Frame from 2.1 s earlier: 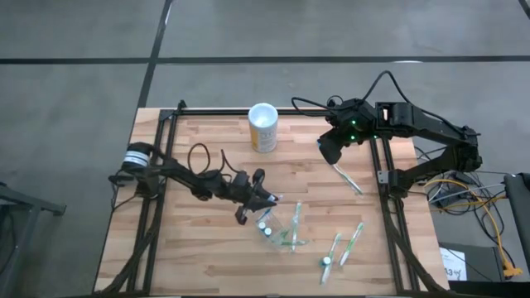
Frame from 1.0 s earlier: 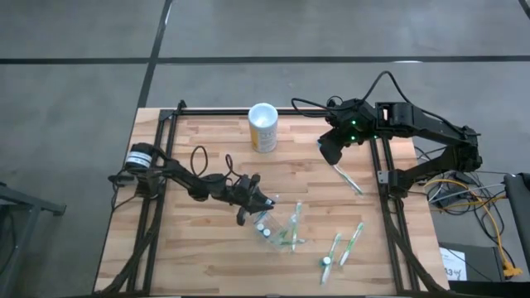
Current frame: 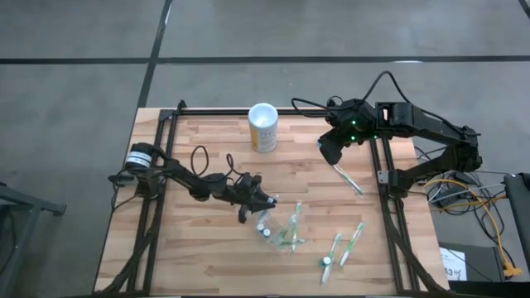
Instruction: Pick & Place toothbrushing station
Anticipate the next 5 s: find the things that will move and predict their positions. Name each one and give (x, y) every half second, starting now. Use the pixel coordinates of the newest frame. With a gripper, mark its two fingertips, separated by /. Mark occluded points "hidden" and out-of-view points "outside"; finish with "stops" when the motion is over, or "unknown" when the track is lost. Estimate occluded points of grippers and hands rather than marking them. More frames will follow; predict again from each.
robot's left gripper: (273, 200)/(272, 204) (273, 199)/(272, 203) (273, 200)/(271, 205) (274, 184)/(272, 190) (275, 166)/(273, 175) (266, 156)/(266, 165) (251, 151)/(252, 159) (244, 150)/(244, 159) (239, 171)/(238, 179) (239, 196)/(237, 205) (239, 208)/(239, 217)
robot's right gripper: (319, 142)/(320, 140) (319, 142)/(320, 140) (319, 142)/(320, 140) (319, 142)/(320, 140) (323, 149)/(324, 147) (328, 161)/(329, 160) (332, 164)/(334, 163) (332, 164)/(334, 163) (331, 167)/(333, 166) (330, 166)/(332, 165) (316, 174)/(317, 173)

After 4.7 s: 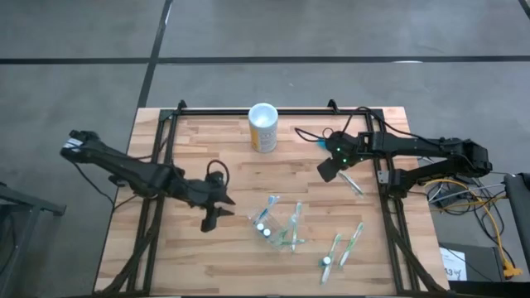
robot's left gripper: (236, 203)/(235, 212) (242, 196)/(244, 204) (237, 174)/(240, 184) (224, 172)/(224, 182) (221, 177)/(222, 186) stops
robot's right gripper: (323, 168)/(324, 167) (309, 174)/(310, 173) (287, 187)/(288, 186) (282, 198)/(283, 196) (282, 199)/(283, 198) (282, 200)/(283, 198) (282, 198)/(283, 196) (283, 195)/(285, 194) (284, 208)/(288, 203) (281, 209)/(286, 200) (283, 205)/(287, 197)

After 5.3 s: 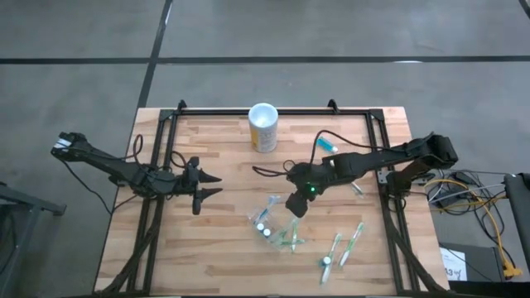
blue toothbrush: (265, 211) (265, 211) (265, 211) (265, 211) (265, 211) (265, 211) (265, 211) (261, 208) (256, 204) stops
robot's right gripper: (287, 207)/(291, 200) (283, 212)/(287, 206) (279, 215)/(282, 209) (279, 215)/(281, 209) (276, 213)/(279, 208) (275, 216)/(279, 211) (273, 221)/(277, 216) stops

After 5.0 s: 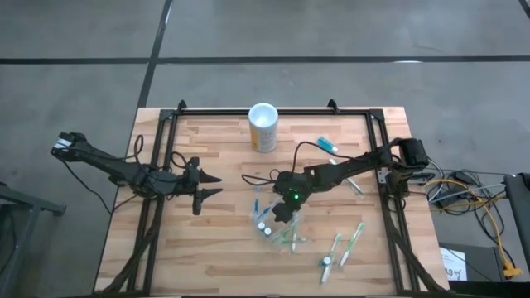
clear plastic toothbrush holder: (271, 229) (272, 229) (272, 228) (277, 225) (281, 222) stops
small toothpaste tube with white cap: (262, 227) (262, 227) (263, 226) (269, 222) (275, 218) stops
small toothpaste tube with white cap: (267, 232) (268, 232) (270, 232) (275, 228) (280, 224) (282, 222) stops
green toothbrush: (287, 230) (288, 230) (289, 229) (293, 225) (297, 221) stops
green toothbrush: (291, 242) (291, 242) (293, 241) (297, 236) (302, 230) stops
robot's right gripper: (275, 221)/(280, 217) (277, 224)/(281, 220) (280, 224)/(283, 220) (283, 220)/(288, 216) (283, 220)/(287, 216) (288, 215)/(293, 212) (286, 215)/(291, 211) (287, 209)/(291, 205) (299, 186)/(305, 181) (302, 192)/(306, 184) (297, 214)/(298, 204)

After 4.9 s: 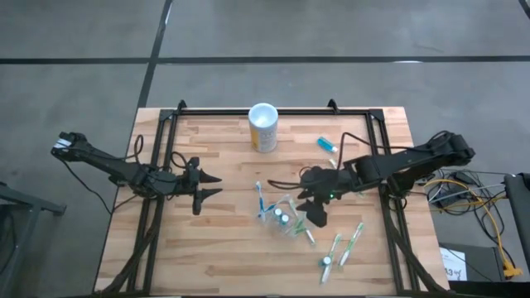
clear plastic toothbrush holder: (281, 221) (281, 221) (281, 221) (281, 221) (281, 221) (280, 220) (282, 212) (284, 206) (286, 202) stops
blue toothbrush: (261, 201) (261, 201) (261, 201) (261, 201) (261, 201) (261, 200) (263, 195) (263, 189) (264, 185) stops
blue toothbrush: (274, 205) (274, 205) (274, 205) (274, 205) (274, 205) (274, 204) (277, 199) (277, 191) (277, 187) stops
small toothpaste tube with white cap: (277, 214) (277, 214) (277, 214) hidden hidden hidden (279, 206) (280, 199) (281, 195) stops
small toothpaste tube with white cap: (283, 220) (283, 220) hidden hidden hidden hidden hidden hidden hidden (290, 197) (290, 197)
green toothbrush: (299, 222) hidden hidden hidden hidden hidden (299, 208) (301, 199) (302, 194) stops
green toothbrush: (303, 229) (303, 229) (303, 229) (303, 229) hidden hidden hidden hidden (309, 204) stops
green and white toothbrush: (302, 223) (302, 223) (302, 223) (302, 223) (302, 223) (302, 223) (306, 219) (309, 214) (311, 212) stops
robot's right gripper: (297, 210)/(298, 200) (284, 221)/(285, 212) (276, 238)/(276, 229) (280, 239)/(275, 230) (285, 242)/(278, 235) (289, 239)/(283, 232) (290, 234)/(284, 226) (290, 228)/(286, 220) (293, 219)/(290, 211) (281, 218)/(279, 208) (307, 174)/(311, 165)

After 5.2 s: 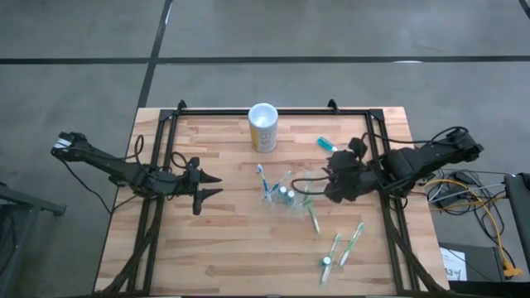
robot's right gripper: (323, 168)/(328, 160) (336, 157)/(344, 152) (329, 151)/(338, 147) (327, 149)/(336, 146) (330, 155)/(338, 152) (333, 155)/(340, 150) (333, 157)/(339, 151) (332, 155)/(336, 150) stops

